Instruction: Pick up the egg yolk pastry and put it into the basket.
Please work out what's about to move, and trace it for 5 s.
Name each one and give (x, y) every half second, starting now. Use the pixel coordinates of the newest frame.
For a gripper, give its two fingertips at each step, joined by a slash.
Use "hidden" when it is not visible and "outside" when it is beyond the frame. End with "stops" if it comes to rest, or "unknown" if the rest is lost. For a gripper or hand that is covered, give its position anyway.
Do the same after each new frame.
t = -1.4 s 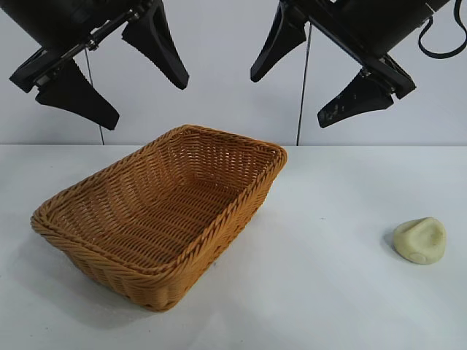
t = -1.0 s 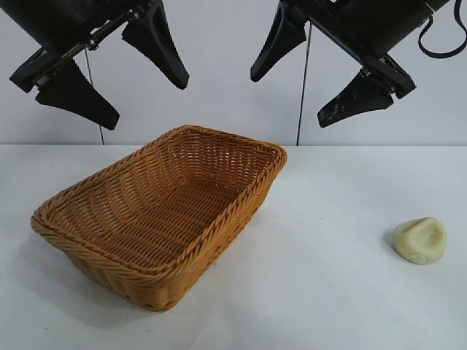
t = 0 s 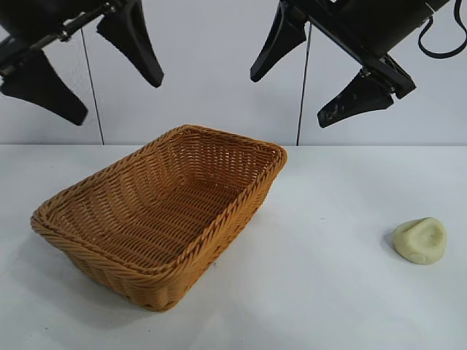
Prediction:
wicker basket: (161, 216) (161, 216) (161, 216) (161, 216) (161, 216) (161, 216) (173, 217) (199, 217) (225, 216) (227, 230) (227, 230)
robot's left gripper: (109, 114)/(157, 91) (1, 172)/(65, 128) (4, 218)/(64, 165) outside/(48, 164) (37, 266)/(88, 220) (65, 294)/(108, 250) (85, 274)/(91, 268) (85, 202)/(92, 199) (131, 194)/(137, 192) (129, 225)/(135, 224) (108, 237)/(151, 226)

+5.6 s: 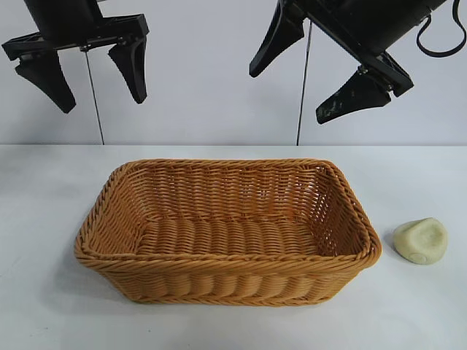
pale yellow egg yolk pastry: (420, 241) (420, 241) (420, 241) (420, 241) (420, 241) (420, 241) (420, 241) (420, 241) (420, 241) (421, 229) (425, 189)
robot's left gripper: (88, 109)/(135, 104) (34, 107)/(82, 105) outside/(32, 96) outside outside stops
robot's right gripper: (263, 85)/(304, 115) (263, 85)/(304, 115) (263, 85)/(304, 115) (263, 85)/(304, 115) (263, 85)/(304, 115) (263, 85)/(304, 115) (265, 88)/(307, 117) (388, 121)/(442, 130) (402, 183)/(455, 190) (392, 251)/(443, 256) (411, 241)/(421, 242)

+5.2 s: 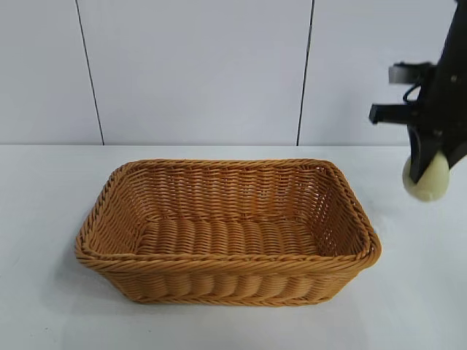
pale yellow egg yolk pastry: (426, 176) (376, 126) (268, 133) (228, 191) (228, 221) (226, 233) stops
robot's right gripper: (413, 198)/(423, 199) (395, 122)/(405, 123) (259, 137)/(269, 137) (220, 209)/(229, 208) (205, 229)/(250, 222) (188, 132)/(236, 132) (292, 104)/(335, 105) (366, 99)/(410, 102) (414, 123)/outside outside outside

